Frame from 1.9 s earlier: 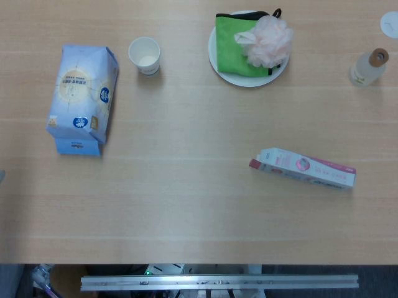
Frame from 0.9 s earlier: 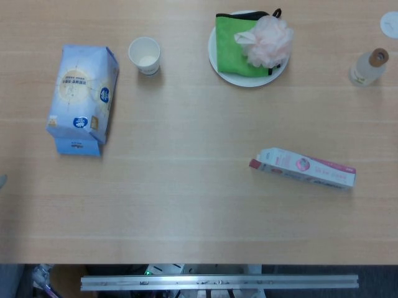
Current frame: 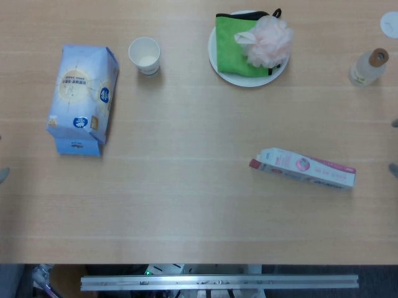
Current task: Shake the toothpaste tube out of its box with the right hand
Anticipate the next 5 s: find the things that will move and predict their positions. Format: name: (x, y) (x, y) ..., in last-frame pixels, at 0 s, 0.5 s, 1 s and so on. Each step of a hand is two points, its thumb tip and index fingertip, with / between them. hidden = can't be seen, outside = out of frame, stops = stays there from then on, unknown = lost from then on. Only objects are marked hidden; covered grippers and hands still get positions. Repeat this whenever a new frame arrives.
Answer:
pink and white toothpaste box: (305, 168) (305, 168) (305, 168) (305, 168) (305, 168) (306, 171) (308, 167) (317, 158) (334, 147) (345, 140) (353, 136)
left robot hand: (7, 170)/(0, 138) (2, 173)/(0, 141) (0, 176)/(0, 144) (0, 178)/(0, 146) outside outside outside outside outside outside outside
right robot hand: (391, 166)/(394, 124) (345, 177)/(348, 130) (317, 181)/(317, 134) (309, 184)/(306, 139) (303, 184)/(299, 148) (302, 182)/(301, 156) (303, 177)/(303, 153) (314, 169)/(311, 145) (334, 159)/(329, 133) (344, 153)/(336, 127) (351, 149)/(341, 124)

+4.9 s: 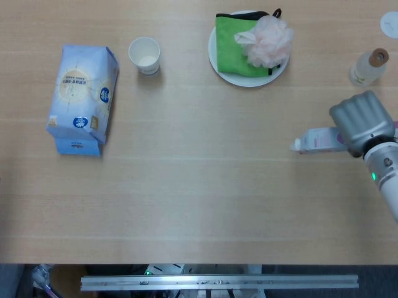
pink and white toothpaste box: (351, 137) (359, 131) (353, 131) (344, 131) (342, 120) (346, 118) (317, 115) (331, 115) (341, 123) (335, 123) (338, 134)
patterned toothpaste tube with white cap: (335, 140) (346, 133) (336, 133) (328, 133) (323, 120) (328, 117) (295, 115) (312, 114) (323, 121) (315, 122) (319, 134)
right robot hand: (349, 150)/(340, 125) (357, 144)/(347, 119) (349, 145)/(338, 120) (340, 144)/(330, 119) (337, 133)/(331, 107) (342, 132)/(338, 105) (309, 128)/(302, 102) (325, 129)/(322, 101) (335, 135)/(332, 108) (329, 136)/(325, 109) (334, 146)/(329, 120)

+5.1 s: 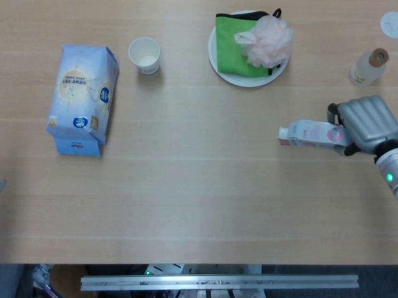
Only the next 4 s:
pink and white toothpaste box: (340, 137) (355, 141) (363, 127) (357, 128) (343, 133) (324, 138) (326, 129) (328, 124) (328, 124)
patterned toothpaste tube with white cap: (320, 137) (339, 140) (311, 124) (281, 113) (282, 103) stops
left robot hand: (4, 181)/(0, 149) (4, 181)/(0, 149) (5, 181)/(0, 149) (5, 181)/(0, 149) (5, 180)/(0, 148) (6, 175)/(0, 143) (7, 163)/(0, 132) (9, 159)/(0, 127) (13, 162)/(1, 130)
right robot hand: (336, 148)/(331, 122) (356, 153)/(349, 126) (364, 140)/(356, 114) (357, 140)/(351, 114) (346, 146)/(339, 118) (349, 154)/(340, 118) (367, 157)/(365, 116) (386, 162)/(388, 116) (397, 165)/(397, 120)

